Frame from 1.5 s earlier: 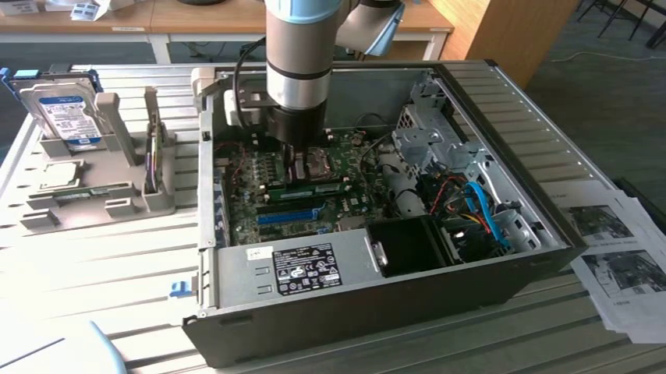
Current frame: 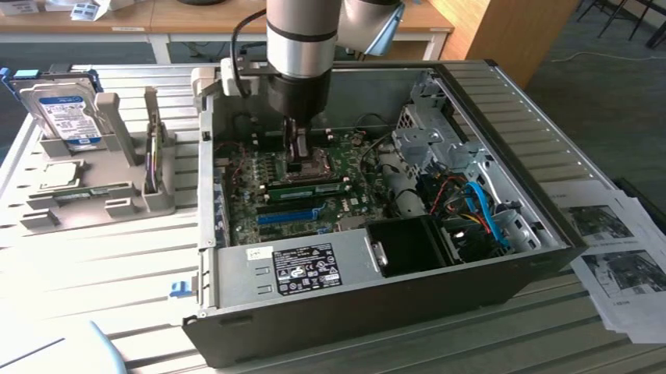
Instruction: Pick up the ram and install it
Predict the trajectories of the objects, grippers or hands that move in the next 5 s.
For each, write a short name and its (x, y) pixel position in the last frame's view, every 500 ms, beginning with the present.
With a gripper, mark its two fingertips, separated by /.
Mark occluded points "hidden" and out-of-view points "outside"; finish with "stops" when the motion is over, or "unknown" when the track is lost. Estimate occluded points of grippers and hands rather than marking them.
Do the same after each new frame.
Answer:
black robot gripper: (293, 171)/(293, 169) (294, 165)/(294, 163) (294, 159)/(294, 157) (295, 152)/(295, 150) (296, 146)/(296, 144) (296, 141)/(296, 139) (296, 140)/(296, 138) (297, 139)/(297, 137) (302, 138)/(302, 136) (311, 137)/(310, 135) (316, 137)/(315, 135)

